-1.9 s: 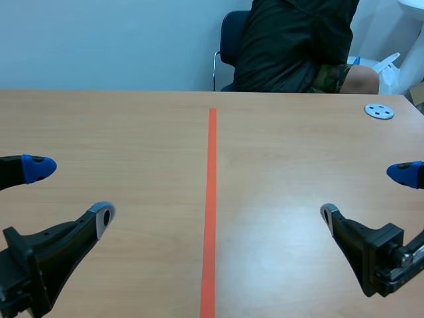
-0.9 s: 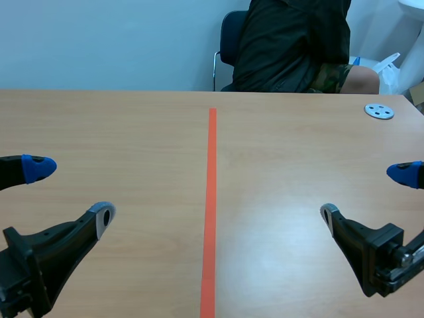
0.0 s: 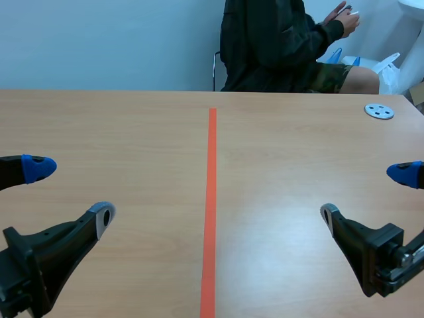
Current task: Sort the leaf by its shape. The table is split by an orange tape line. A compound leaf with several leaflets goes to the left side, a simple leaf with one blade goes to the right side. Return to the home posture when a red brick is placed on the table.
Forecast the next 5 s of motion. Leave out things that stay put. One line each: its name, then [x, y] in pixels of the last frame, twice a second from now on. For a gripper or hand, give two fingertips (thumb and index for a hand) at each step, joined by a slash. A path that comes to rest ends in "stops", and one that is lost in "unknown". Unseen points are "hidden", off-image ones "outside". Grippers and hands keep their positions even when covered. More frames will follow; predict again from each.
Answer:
white tile with three-lobed leaf: [352, 15] [339, 1] [309, 18] [226, 144] [211, 211] [211, 213] [211, 213] [211, 213] [211, 213] [211, 213] [214, 208]
smartphone: [343, 12] hidden [337, 13] [340, 19] [344, 28] [341, 30] [339, 26] [339, 18] [345, 16] [348, 8] [346, 9]
hand on the left: [349, 11]/[358, 15] [344, 1]/[352, 3] [315, 29]/[317, 34] [213, 152]/[207, 161] [221, 197]/[192, 207] outside outside outside outside [331, 9]/[335, 16] [334, 19]/[338, 24]
hand on the right: [345, 2]/[351, 9] [347, 0]/[357, 1] [344, 0]/[341, 18] [356, 1]/[347, 21] [365, 11]/[356, 32] [361, 22]/[353, 36] [355, 17]/[353, 32] [348, 1]/[354, 23] [350, 4]/[360, 21] [349, 1]/[360, 10] [344, 1]/[358, 9]
robot's left gripper: [49, 167]/[101, 202] [49, 167]/[101, 202] [49, 167]/[101, 202] [49, 167]/[101, 202] [49, 167]/[101, 202] [55, 182]/[106, 219] [104, 191]/[145, 234] [159, 207]/[194, 244] [184, 199]/[217, 234] [202, 199]/[225, 223] [213, 208]/[213, 209]
robot's right gripper: [328, 212]/[388, 177] [328, 212]/[388, 177] [328, 212]/[388, 177] [328, 212]/[388, 177] [328, 212]/[388, 177] [328, 216]/[388, 180] [329, 221]/[388, 185] [329, 222]/[388, 186] stops

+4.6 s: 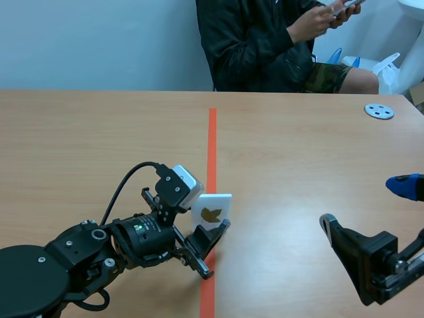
white tile with three-lobed leaf: [211, 213] [215, 207] [184, 128] [75, 101] [50, 132] [48, 157] [57, 170] stops
tall white tile with slender leaf: hidden hidden hidden hidden hidden hidden hidden [332, 22] [304, 53] [291, 53] [272, 49]
smartphone: [348, 6] [346, 10] [345, 11] [358, 14] hidden hidden hidden [334, 40] [348, 18] [355, 13] [356, 13]
hand on the left: [331, 9]/[335, 16] [335, 21]/[339, 26] [337, 25]/[340, 29] [350, 25]/[342, 19] outside outside outside [333, 26]/[334, 24] [305, 60]/[300, 52] [286, 61]/[281, 55] [267, 58]/[260, 54]
hand on the right: [348, 0]/[360, 7] [343, 2]/[357, 9] [348, 1]/[356, 10] [364, 5]/[369, 14] outside outside outside [333, 32]/[343, 41] [345, 6]/[357, 20] [354, 0]/[363, 16] [359, 0]/[365, 17]
robot's left gripper: [206, 202]/[223, 218] [214, 207]/[214, 207] [185, 122]/[186, 122] [75, 93]/[75, 93] [45, 138]/[46, 138] [46, 156]/[47, 156] [50, 161]/[57, 160] [20, 142]/[67, 139] [58, 111]/[107, 128] [112, 154]/[162, 190] [110, 166]/[166, 195]

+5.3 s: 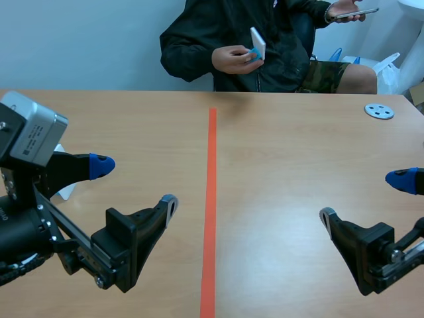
tall white tile with slender leaf: [258, 44] [211, 154] [210, 198] [210, 203] [210, 203] [210, 203] [210, 203] [210, 203] [210, 203] [209, 203] [199, 187]
smartphone: [354, 13] [358, 28] [362, 35] [362, 33] [351, 33] [338, 35] [335, 38] hidden hidden hidden hidden
hand on the left: [255, 55]/[250, 50] [222, 162]/[204, 182] [229, 197]/[197, 210] [287, 102]/[273, 112] [326, 42]/[327, 48] [328, 49]/[329, 52] [333, 49]/[334, 53] [346, 48]/[347, 54] outside outside outside
hand on the right: [361, 0]/[364, 17] [366, 12]/[366, 31] [371, 22]/[370, 38] [369, 24]/[369, 34] [353, 25]/[359, 33] [335, 29]/[348, 35] [329, 34]/[345, 40] outside outside outside outside
robot's left gripper: [110, 166]/[166, 195] [110, 166]/[166, 195] [110, 165]/[166, 195] [110, 165]/[166, 195] [116, 172]/[170, 205] [115, 172]/[169, 208] [134, 196]/[176, 228] [174, 199]/[209, 237] [205, 188]/[240, 224] [208, 197]/[222, 212] [215, 204]/[215, 204]

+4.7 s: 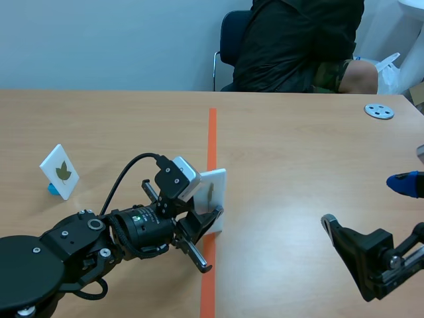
tall white tile with slender leaf: [209, 202] [192, 176] [139, 158] [64, 157] [43, 169] [36, 183] [35, 191] [35, 191] [35, 191] hidden [35, 191]
white tile with fern leaf: hidden hidden hidden [293, 53] [287, 57] [296, 60] [297, 63] [298, 60] [299, 56] [298, 49] [297, 46]
smartphone: hidden hidden hidden [348, 6] [339, 9] [336, 8] [330, 7] stops
hand on the left: outside outside [347, 33]/[348, 27] [296, 60]/[292, 52] [284, 64]/[284, 60] [289, 64]/[295, 67] [289, 63]/[297, 69] [288, 58]/[297, 64] [288, 53]/[296, 59] [287, 50]/[297, 53] [286, 48]/[297, 51]
hand on the right: outside outside outside [346, 0]/[361, 9] [334, 0]/[348, 10] [330, 1]/[347, 7] [321, 3]/[343, 5] stops
robot's left gripper: [213, 202]/[217, 206] [219, 195]/[219, 195] [156, 165]/[156, 165] [66, 149]/[66, 149] [50, 169]/[50, 169] [38, 190]/[39, 190] [21, 192]/[55, 188] outside/[58, 146] [22, 94]/[89, 115] [109, 174]/[168, 207] [114, 201]/[172, 224]

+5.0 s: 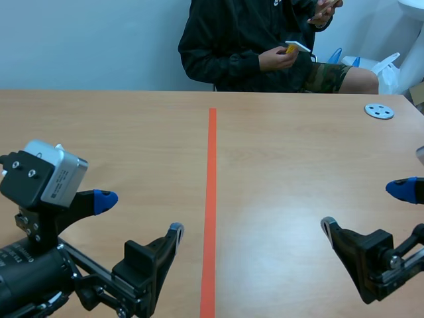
white tile with fern leaf: [297, 46] [283, 43] [213, 159] [205, 215] [206, 216] [207, 217] [207, 217] [207, 217] [207, 217] [205, 221] [231, 172]
smartphone: [327, 7] [331, 7] [344, 15] [357, 22] [353, 16] [343, 8] [355, 12] [342, 4] stops
hand on the left: [286, 48]/[297, 51] [280, 50]/[289, 54] [221, 159]/[205, 180] [219, 197]/[184, 212] [277, 84]/[266, 95] [321, 15]/[321, 23] [348, 19]/[344, 25] [341, 11]/[340, 17] stops
hand on the right: [322, 1]/[342, 3] [322, 2]/[343, 5] [335, 5]/[343, 20] [346, 8]/[358, 30] [351, 6]/[358, 22] [347, 1]/[357, 7] [338, 6]/[353, 19] [333, 5]/[349, 7] stops
robot's left gripper: [114, 201]/[172, 224] [111, 200]/[169, 224] [111, 200]/[169, 224] [109, 202]/[166, 228] [108, 202]/[165, 230] [108, 202]/[165, 230] [108, 202]/[165, 230] [90, 194]/[147, 221] stops
robot's right gripper: [328, 225]/[387, 193] [328, 225]/[387, 193] [328, 226]/[387, 193] [328, 226]/[387, 193] [325, 233]/[382, 197] [288, 229]/[330, 191] [232, 234]/[264, 193] [195, 244]/[228, 199] [199, 234]/[218, 210] [204, 223]/[208, 218] [228, 179]/[230, 177]

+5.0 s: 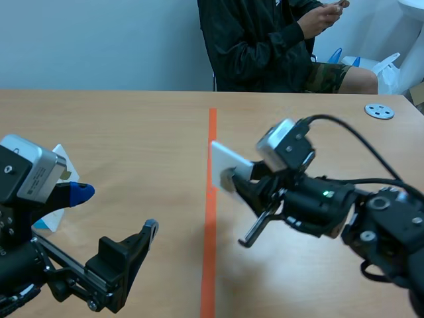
white tile with fern leaf: [231, 172] [363, 141] [390, 146] [384, 155] [378, 162] [372, 168] [369, 172] stops
white tile with ginkgo leaf: hidden hidden hidden hidden hidden hidden hidden [321, 31] [279, 54] [224, 104] [207, 170]
smartphone: [340, 3] [341, 3] [344, 4] [345, 3] hidden hidden hidden [341, 20] [344, 14] [347, 10] [351, 5]
hand on the left: [339, 9]/[340, 16] [340, 9]/[339, 17] [341, 11]/[337, 17] [343, 9]/[338, 4] outside outside outside [339, 28]/[339, 23] [273, 45]/[277, 36] [221, 87]/[229, 81] [218, 156]/[217, 142]
hand on the right: [331, 4]/[348, 4] [331, 2]/[348, 5] [331, 3]/[347, 6] [337, 1]/[351, 4] outside outside outside [335, 11]/[348, 19] [337, 9]/[349, 18] [342, 3]/[351, 13] [345, 1]/[354, 10]
robot's right gripper: [228, 179]/[230, 177] [374, 140]/[377, 139] [392, 148]/[395, 147] [386, 149]/[388, 149] [371, 165]/[374, 165] [360, 162]/[387, 163] [349, 131]/[395, 129] [332, 132]/[388, 119] [310, 201]/[367, 181] [269, 226]/[324, 201] [267, 227]/[323, 202]

